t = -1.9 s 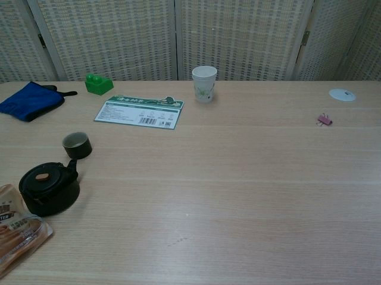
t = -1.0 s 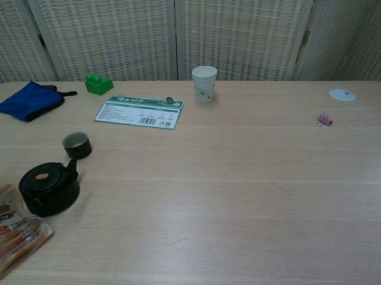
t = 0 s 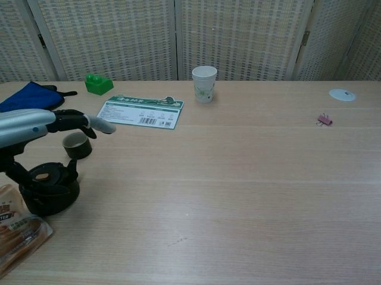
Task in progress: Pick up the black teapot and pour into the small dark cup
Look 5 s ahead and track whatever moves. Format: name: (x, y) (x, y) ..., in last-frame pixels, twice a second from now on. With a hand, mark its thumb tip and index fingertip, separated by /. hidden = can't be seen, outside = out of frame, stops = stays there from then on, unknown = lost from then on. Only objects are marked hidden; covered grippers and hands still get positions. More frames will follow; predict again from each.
black teapot: (50, 188) (50, 188) (46, 183) (41, 171) (41, 162) (41, 160) (41, 160) (41, 160) (40, 161) (39, 164) (36, 168)
five-fingered robot hand: (67, 191)/(114, 130) (64, 195)/(110, 140) (50, 195)/(96, 144) (26, 186)/(69, 137) (11, 176)/(52, 131) (5, 175)/(39, 139) (6, 181)/(30, 156) (2, 184)/(22, 161) (7, 190)/(23, 165) (7, 195)/(19, 169) (1, 194)/(6, 175)

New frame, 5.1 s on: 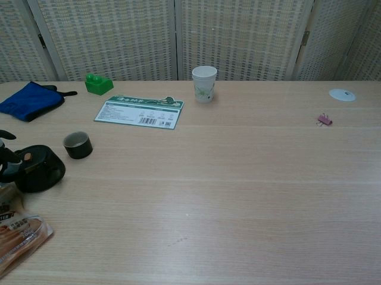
black teapot: (36, 169) (34, 170) (32, 173) (25, 179) (18, 175) (14, 152) (15, 133) (21, 124) (27, 120) (36, 116) (36, 116)
five-fingered robot hand: (1, 192)/(5, 175) (2, 189)/(4, 178) (11, 177)/(2, 182) (20, 166)/(2, 166) (27, 151)/(2, 148) (29, 125)/(2, 121) (33, 105)/(3, 100) (39, 97)/(5, 91) (48, 99)/(14, 91) (60, 99)/(26, 90) (63, 101)/(32, 94)

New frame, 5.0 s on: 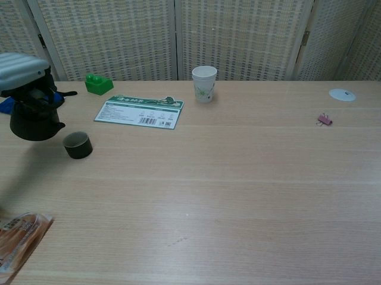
black teapot: (36, 116) (41, 120) (40, 118) (38, 115) (39, 113) (35, 110) (34, 110) (34, 110) (40, 113) (47, 112) (38, 114)
five-fingered robot hand: (63, 101)/(32, 94) (67, 105)/(36, 97) (68, 105)/(37, 97) (67, 106)/(37, 97) (68, 105)/(38, 96) (65, 104)/(35, 95) (64, 105)/(35, 96) (64, 105)/(35, 96) (67, 102)/(37, 95) (67, 90)/(35, 84) (48, 71)/(15, 72)

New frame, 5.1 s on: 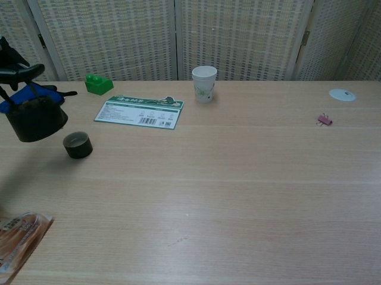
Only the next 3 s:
black teapot: (36, 115) (21, 134) (15, 153) (25, 163) (35, 169) stops
five-fingered robot hand: (43, 68)/(10, 69) (29, 77)/(2, 83) (27, 110)/(1, 113) (36, 126)/(7, 128) (49, 132)/(19, 132) (49, 137)/(26, 140) (44, 123)/(39, 138)

